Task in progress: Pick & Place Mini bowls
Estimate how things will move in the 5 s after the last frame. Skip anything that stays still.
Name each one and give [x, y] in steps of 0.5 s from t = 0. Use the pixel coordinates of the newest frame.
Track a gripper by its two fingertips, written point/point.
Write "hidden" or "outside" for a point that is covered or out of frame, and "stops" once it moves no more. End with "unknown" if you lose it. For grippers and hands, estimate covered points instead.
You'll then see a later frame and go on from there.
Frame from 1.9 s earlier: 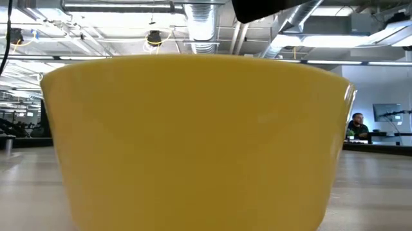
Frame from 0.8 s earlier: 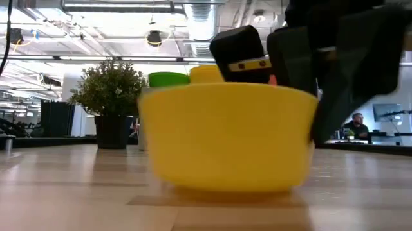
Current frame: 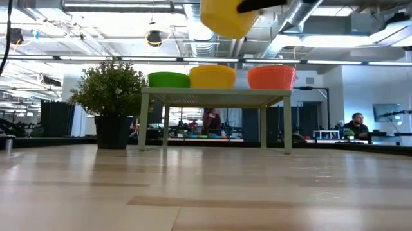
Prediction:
yellow bowl: [230, 15] [212, 50] [214, 65] [214, 73] stops
green bowl: hidden hidden hidden hidden hidden hidden hidden hidden hidden [409, 105] [297, 84]
robot's right gripper: [240, 8]/[240, 8] [219, 43]/[219, 43] [223, 61]/[223, 61] [225, 54]/[222, 54] outside [407, 19]/[390, 29] outside outside outside outside [285, 99]/[285, 99]

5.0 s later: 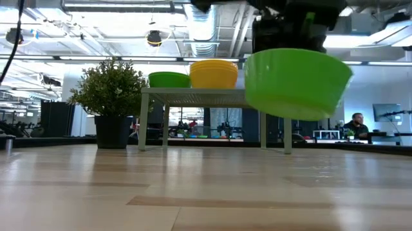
green bowl: [297, 84] [288, 91] [293, 86] [283, 77] [270, 70] [235, 62] [172, 29] [159, 34] [169, 71] [169, 76] [169, 78]
robot's left gripper: outside [262, 59]/[255, 61] [260, 32]/[253, 32] [262, 66]/[254, 69] [257, 60]/[256, 60] [226, 54]/[225, 54] [167, 12]/[167, 12] [163, 26]/[163, 26] [174, 65]/[174, 65] [174, 68]/[174, 68] [176, 56]/[177, 57]
robot's right gripper: [285, 99]/[285, 99] [282, 99]/[282, 99] [288, 102]/[288, 103] [281, 97]/[281, 97] [265, 80]/[264, 85] [276, 45]/[274, 49] [320, 19]/[315, 24] [309, 37]/[304, 40] [307, 40]/[303, 43] stops

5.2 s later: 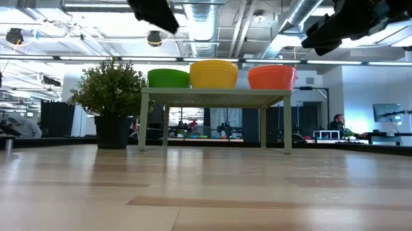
orange bowl: hidden hidden hidden hidden [34, 121] [173, 88] [173, 86] [171, 85] [176, 82] [198, 68] [239, 41]
robot's left gripper: [176, 35]/[178, 32] [101, 16]/outside outside outside [11, 109]/[11, 109] [147, 101]/[147, 101] [152, 99]/[153, 99] [151, 99]/[152, 99] [154, 97]/[155, 97] [168, 91]/[174, 85] [189, 47]/[194, 36]
robot's right gripper: [308, 41]/[303, 44] [306, 71]/[302, 73] [300, 31]/[293, 35] [298, 27]/[292, 31] [286, 13]/[279, 15] [255, 29]/[243, 29] [215, 74]/[197, 64] [213, 64]/[199, 53] [221, 81]/[209, 72] [222, 81]/[221, 80] [269, 101]/[268, 100]

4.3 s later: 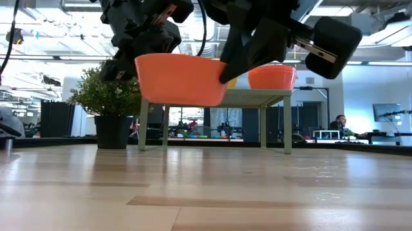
orange bowl: [181, 80] [222, 52] [264, 24] [284, 19] [272, 52] [274, 64] [272, 69] [269, 74] [264, 74] stops
stack of orange bowls: [272, 78] [272, 78] [272, 78] [272, 78] [272, 78] [272, 78] [272, 78] [269, 78] [264, 78] stops
robot's left gripper: [164, 94]/[167, 91] [187, 66]/[193, 56] [185, 25]/[188, 14] [186, 16]/[188, 5] [187, 15]/[189, 4] [187, 15]/[189, 4] [187, 15]/[189, 4] [187, 15]/[189, 4] [187, 15]/[189, 4] [187, 11]/[187, 0] [126, 1]/outside
robot's right gripper: [219, 78]/[217, 76] [249, 95]/[248, 94] [309, 68]/[308, 68] [291, 9]/[290, 9] [278, 44]/[277, 44] [276, 58]/[276, 58] [276, 59]/[276, 59] [269, 67]/[267, 68] [255, 59]/[253, 60] [277, 18]/[273, 21] [330, 3]/[325, 9]

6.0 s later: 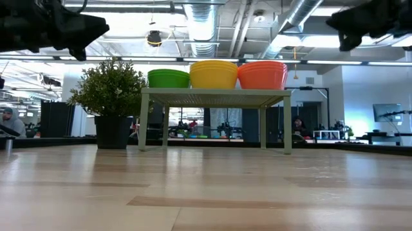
robot's left gripper: [108, 26]/[105, 21] [110, 30]/[108, 25] [112, 49]/[110, 44] [112, 60]/[110, 55] stops
robot's right gripper: [331, 17]/[326, 21] [323, 44]/[319, 47] [319, 56]/[316, 59] stops

